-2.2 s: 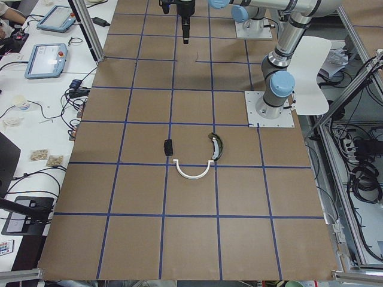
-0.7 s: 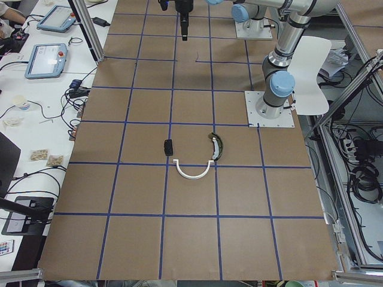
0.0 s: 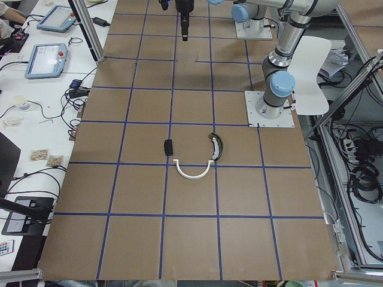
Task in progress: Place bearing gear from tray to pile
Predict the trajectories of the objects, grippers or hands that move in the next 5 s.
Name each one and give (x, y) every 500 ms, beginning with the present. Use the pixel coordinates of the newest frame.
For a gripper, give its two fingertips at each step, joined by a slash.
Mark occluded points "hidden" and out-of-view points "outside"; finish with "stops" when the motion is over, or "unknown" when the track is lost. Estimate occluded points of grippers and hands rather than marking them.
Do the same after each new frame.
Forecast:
robot's left gripper: (185, 42)/(185, 30) (185, 42)/(185, 30) (185, 42)/(185, 31) (184, 42)/(185, 30) (184, 42)/(185, 30) (185, 42)/(186, 30) (186, 42)/(186, 31) (186, 44)/(186, 32) (185, 51)/(186, 41) (187, 59)/(188, 50) (186, 64)/(187, 55)
robot's right gripper: outside outside outside (170, 23)/(169, 21) (178, 48)/(178, 46) (187, 61)/(187, 59) (185, 64)/(185, 59) (174, 33)/(174, 26) (173, 1)/outside outside outside

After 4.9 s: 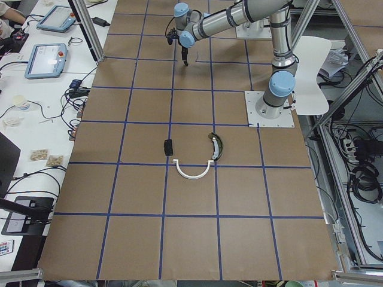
small black bearing gear: (187, 64) (187, 64) hidden (187, 64) (182, 66) (178, 76) (177, 103) (184, 129) (187, 139) stops
small black bearing gear: hidden hidden hidden hidden hidden hidden hidden (168, 17) (178, 47) (183, 62) (183, 63)
robot's left gripper: (186, 64)/(187, 55) (186, 67)/(186, 59) (187, 68)/(187, 60) (186, 68)/(186, 64) (182, 64)/(182, 62) (176, 75)/(176, 73) (175, 105)/(176, 103) (183, 131)/(184, 127) (185, 138)/(186, 132) (176, 131)/(179, 117) (173, 99)/(173, 86)
robot's right gripper: outside outside outside outside outside outside outside (168, 20)/(170, 18) (179, 49)/(181, 47) (185, 61)/(187, 59) (172, 46)/(181, 40)

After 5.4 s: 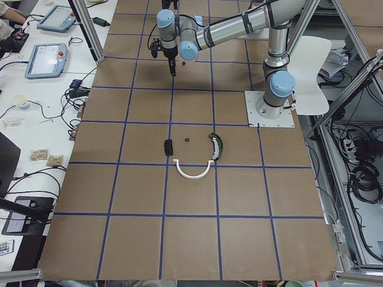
small black bearing gear: (183, 63) (183, 63) hidden hidden hidden (172, 81) (175, 96) (179, 122) (180, 129) (181, 131) (183, 133)
robot's left gripper: (174, 76)/(173, 66) (183, 64)/(181, 55) (186, 65)/(184, 57) (185, 67)/(184, 59) (183, 65)/(183, 62) (176, 68)/(176, 65) (176, 99)/(177, 96) (182, 125)/(183, 122) (181, 132)/(182, 128) stops
robot's right gripper: (169, 17)/(176, 11) outside outside outside outside outside outside stops

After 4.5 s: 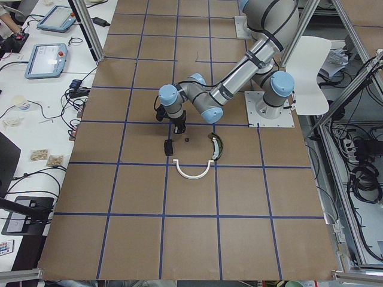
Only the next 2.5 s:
robot's left gripper: (183, 132)/(184, 129) (184, 133)/(185, 129) (185, 134)/(186, 130) (185, 136)/(187, 129) (177, 118)/(180, 107) (174, 61)/(176, 50)

